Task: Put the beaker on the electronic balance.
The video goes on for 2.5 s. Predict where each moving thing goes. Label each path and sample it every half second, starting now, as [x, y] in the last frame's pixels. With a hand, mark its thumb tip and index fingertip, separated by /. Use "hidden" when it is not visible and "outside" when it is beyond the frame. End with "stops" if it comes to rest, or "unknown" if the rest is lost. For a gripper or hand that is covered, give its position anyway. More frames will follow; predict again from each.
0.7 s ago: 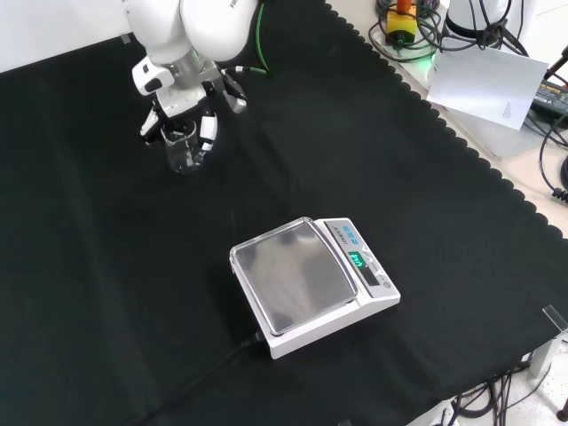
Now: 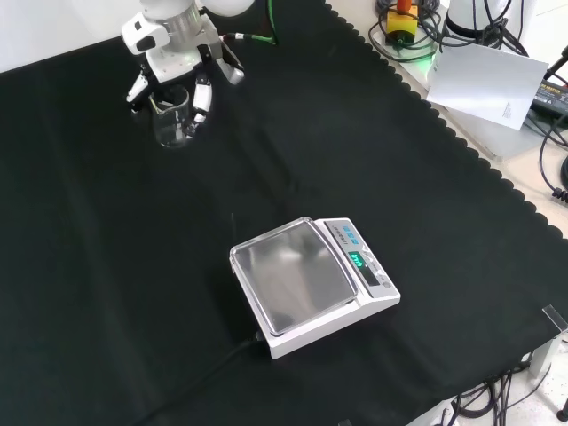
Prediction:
clear glass beaker: [171, 117] [201, 154] [253, 202] [294, 244] [296, 254] [296, 254]
white robot hand: [189, 134]/[153, 115] [223, 169]/[181, 154] [276, 213]/[231, 211] [320, 250]/[270, 263] [330, 255]/[264, 283] [349, 248]/[258, 280]

